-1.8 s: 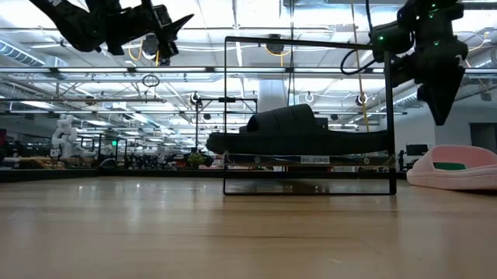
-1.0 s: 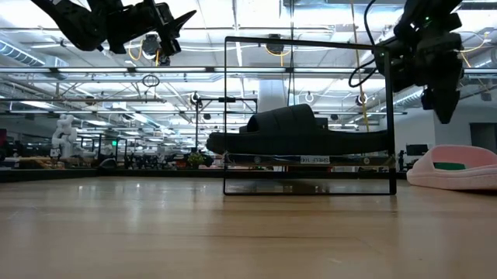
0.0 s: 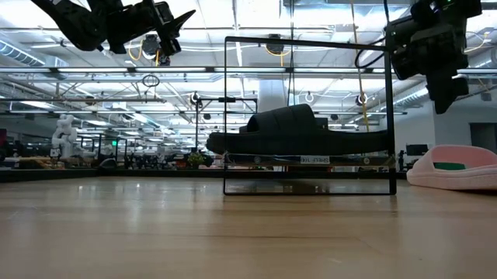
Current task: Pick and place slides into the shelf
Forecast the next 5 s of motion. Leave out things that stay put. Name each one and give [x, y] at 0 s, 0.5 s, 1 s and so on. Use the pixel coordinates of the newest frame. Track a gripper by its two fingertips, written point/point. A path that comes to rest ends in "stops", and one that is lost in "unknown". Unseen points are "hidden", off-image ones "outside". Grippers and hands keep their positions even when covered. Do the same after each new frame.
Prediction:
robot's right gripper: [434, 94]/[439, 108] [450, 93]/[447, 101] [450, 107]/[439, 107] [478, 116]/[464, 114] [470, 121]/[459, 118] [463, 111]/[465, 107] [470, 106]/[473, 112] [427, 106]/[427, 110] [421, 117]/[424, 130] [413, 127]/[420, 139] [418, 133]/[427, 145]

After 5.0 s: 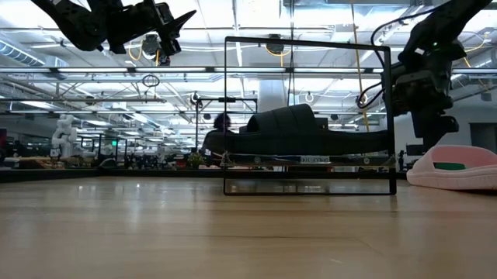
robot's right gripper: [418, 133]/[427, 145] [448, 107]/[452, 121] [446, 122]/[450, 135] [446, 132]/[450, 145] [441, 141]/[446, 154] [437, 140]/[443, 153] [438, 143]/[445, 156] [440, 147]/[449, 160] [437, 143]/[446, 157] [443, 143]/[450, 159] [448, 149]/[455, 162]

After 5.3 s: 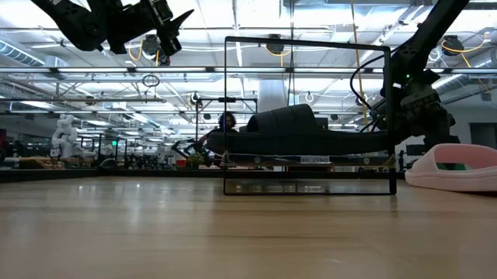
robot's right gripper: [448, 149]/[455, 162] [448, 149]/[454, 162] [446, 147]/[453, 161] [446, 147]/[453, 162] [446, 148]/[453, 162] [446, 148]/[454, 162] [448, 149]/[455, 163] [447, 144]/[452, 159] [446, 142]/[449, 153] [447, 145]/[450, 154] [448, 140]/[452, 157]

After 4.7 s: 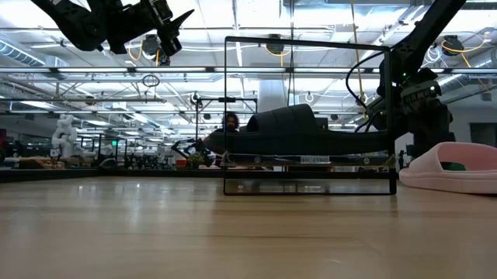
pink slide sandal: [466, 170] [467, 170] [469, 170] [473, 170] [477, 170] [477, 170] [478, 170] [482, 170] [484, 170] [485, 159] [436, 150]
robot's left gripper: [192, 10]/outside [192, 10]/outside [193, 10]/outside [196, 23]/outside stops
robot's right gripper: [447, 143]/[451, 156] [452, 139]/[454, 157] [455, 136]/[454, 154] [466, 134]/[464, 154] [473, 132]/[468, 153] [465, 141]/[460, 160] [468, 135]/[462, 156] [483, 135]/[476, 155] [481, 146]/[481, 147] outside [435, 104]/[435, 104]

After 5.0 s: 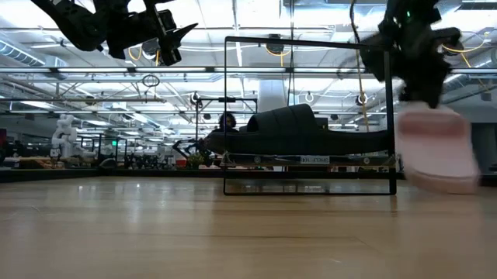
pink slide sandal: [436, 150] [360, 101] [329, 82] [314, 72] [304, 65] [301, 66] [299, 65] [296, 63] [269, 56] [252, 50] [247, 47]
robot's left gripper: [196, 23]/outside [198, 24]/outside [201, 26]/[193, 0] [201, 26]/[193, 0] [201, 26]/[193, 0] [202, 27]/[194, 1] [210, 24]/outside [220, 15]/outside [225, 15]/outside [224, 43]/[235, 32] [220, 54]/[232, 46]
robot's right gripper: [435, 104]/[435, 104] [369, 68]/[369, 68] [335, 59]/[335, 59] [326, 49]/[326, 49] [314, 43]/[314, 43] [313, 44]/[313, 44] [310, 43]/[310, 43] [308, 41]/[308, 41] [285, 35]/[285, 35] [271, 30]/[271, 30] [265, 24]/[265, 24]

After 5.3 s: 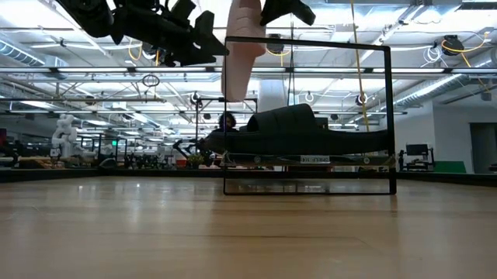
pink slide sandal: [242, 45] [239, 43] [235, 41] [241, 46] [239, 45] [237, 27] [236, 8] [235, 0] hidden hidden hidden
robot's left gripper: [217, 59]/[229, 52] [217, 63]/[230, 57] [231, 67]/[244, 63] [242, 69]/[245, 67] [237, 82]/[239, 80] [239, 45]/[241, 42] [232, 7]/[233, 3] outside outside outside outside
robot's right gripper: [263, 21]/[263, 21] [260, 16]/[260, 16] [258, 11]/[258, 11] [261, 15]/[261, 15] outside outside outside outside outside outside outside

